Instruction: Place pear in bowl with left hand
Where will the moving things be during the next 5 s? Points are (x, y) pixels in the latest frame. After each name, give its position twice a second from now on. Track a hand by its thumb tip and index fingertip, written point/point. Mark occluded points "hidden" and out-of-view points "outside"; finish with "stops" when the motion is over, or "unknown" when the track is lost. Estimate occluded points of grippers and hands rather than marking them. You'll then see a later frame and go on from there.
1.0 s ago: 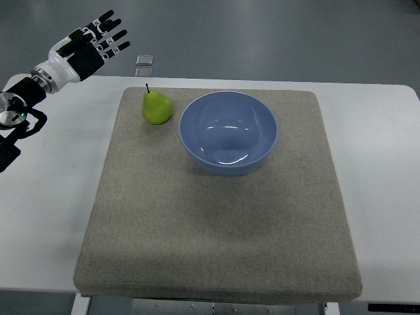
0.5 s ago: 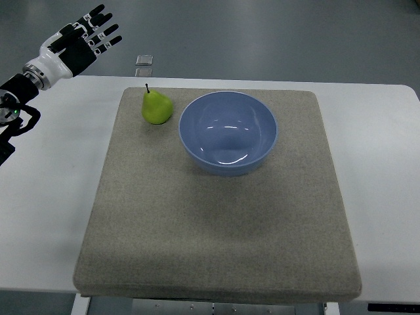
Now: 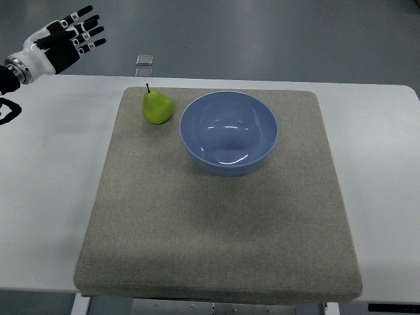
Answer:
green pear: (157, 107) (157, 107) (157, 107) (157, 107) (158, 108) (157, 109) (155, 100) (164, 70) (209, 102) (224, 130) (238, 150)
black and white robot hand: (96, 23)/(91, 7) (130, 56)/(129, 17) (140, 92)/(158, 50) (158, 122)/(177, 82) (156, 125)/(175, 85) (157, 126)/(172, 94) (156, 118)/(170, 90) (163, 90)/(182, 60) (202, 124)/(230, 95) (214, 143)/(244, 114) (224, 127)/(257, 77)

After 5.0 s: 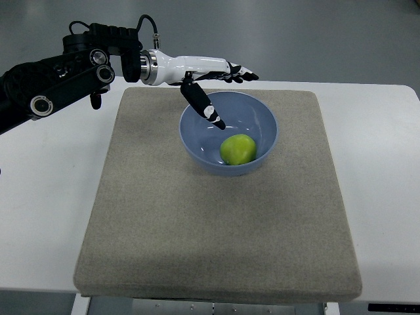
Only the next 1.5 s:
green pear: (238, 150) (232, 137) (235, 142) (237, 141)
black and white robot hand: (224, 128)/(258, 78) (202, 51)/(209, 1) (155, 14)/(157, 0) (140, 11)/(144, 0)

